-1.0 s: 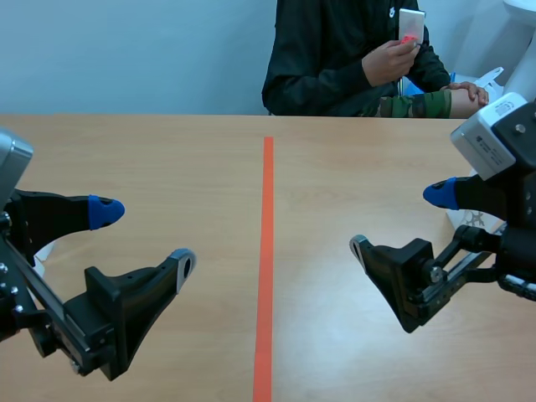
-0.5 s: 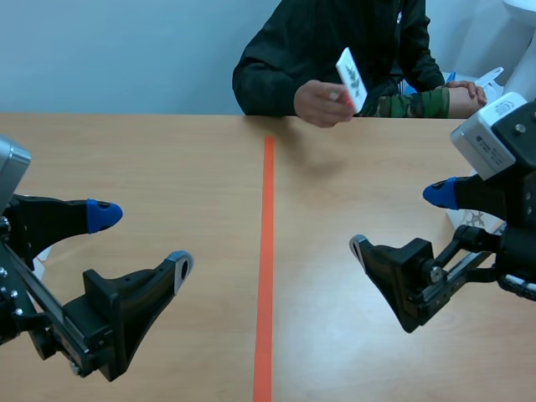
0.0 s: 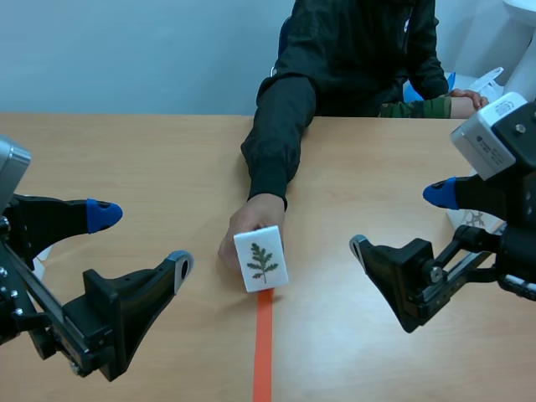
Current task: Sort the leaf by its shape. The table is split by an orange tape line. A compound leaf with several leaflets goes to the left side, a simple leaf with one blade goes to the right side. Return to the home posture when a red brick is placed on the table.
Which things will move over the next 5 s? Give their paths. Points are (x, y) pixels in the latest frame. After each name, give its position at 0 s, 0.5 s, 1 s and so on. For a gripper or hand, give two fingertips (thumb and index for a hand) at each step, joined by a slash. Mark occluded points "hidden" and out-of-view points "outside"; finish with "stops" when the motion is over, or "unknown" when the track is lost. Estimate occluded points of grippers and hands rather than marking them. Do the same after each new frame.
small white leaf card on a pink base: (260, 259) (266, 271) (269, 278) (269, 278) (269, 278) (268, 278) (265, 279) (258, 284) (322, 254) (404, 224) (476, 233)
hand on the left: (237, 244)/(280, 244) (345, 94)/(368, 102) (414, 16)/(424, 28) (423, 46)/(430, 55) (430, 70)/(435, 76) (430, 70)/(435, 76) (430, 70)/(435, 76) (428, 70)/(434, 76) (430, 70)/(436, 76) stops
hand on the right: (446, 95)/(477, 107) (442, 91)/(473, 104) (439, 89)/(465, 101) (436, 91)/(452, 100) (433, 92)/(441, 98) (433, 92)/(441, 98) (434, 90)/(443, 96) (439, 82)/(450, 87) outside outside outside
robot's right gripper: (358, 246)/(424, 200) (358, 246)/(424, 200) (345, 259)/(409, 212) (301, 276)/(351, 228) (262, 306)/(300, 249) (246, 313)/(276, 263) (254, 299)/(267, 277) (260, 291)/(263, 287) (280, 237)/(283, 234) (411, 230)/(415, 229) (473, 239)/(477, 239)

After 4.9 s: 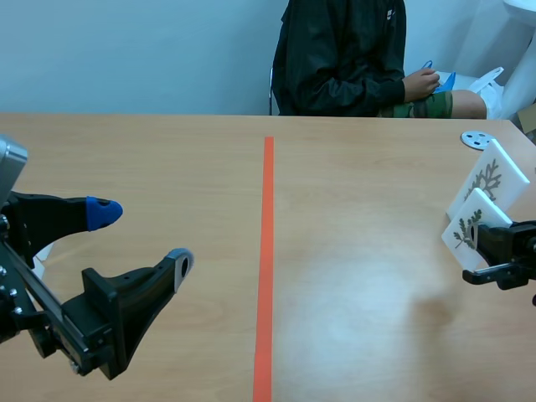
small white leaf card on a pink base: (477, 230) (473, 242) (482, 247) (481, 253) (479, 258) (477, 264) stops
red and green toy brick stack: hidden hidden hidden hidden hidden (438, 73) (437, 71) (434, 67) (405, 73) (312, 138) (269, 262)
hand on the left: (434, 70)/(440, 76) (434, 70)/(440, 76) (433, 70)/(439, 76) (435, 71)/(442, 77) (436, 73)/(446, 77) (438, 74)/(450, 78) (431, 69)/(451, 77) (423, 63)/(449, 74) (389, 67)/(418, 76) (276, 121)/(317, 122) (229, 242)/(305, 255)
hand on the right: outside outside outside outside outside (430, 72)/(456, 84) (431, 63)/(453, 76) (430, 54)/(448, 70) (421, 53)/(434, 75) (410, 85)/(404, 95) (414, 92)/(406, 101)
robot's right gripper: (473, 233)/(477, 232) (468, 241)/(472, 241) (478, 246)/(482, 247) (473, 256)/(487, 257) (474, 238)/(523, 237) (452, 215)/(515, 192) (409, 225)/(470, 187) (346, 252)/(396, 200) (344, 243)/(401, 199) (342, 247)/(405, 202) (346, 242)/(410, 197)

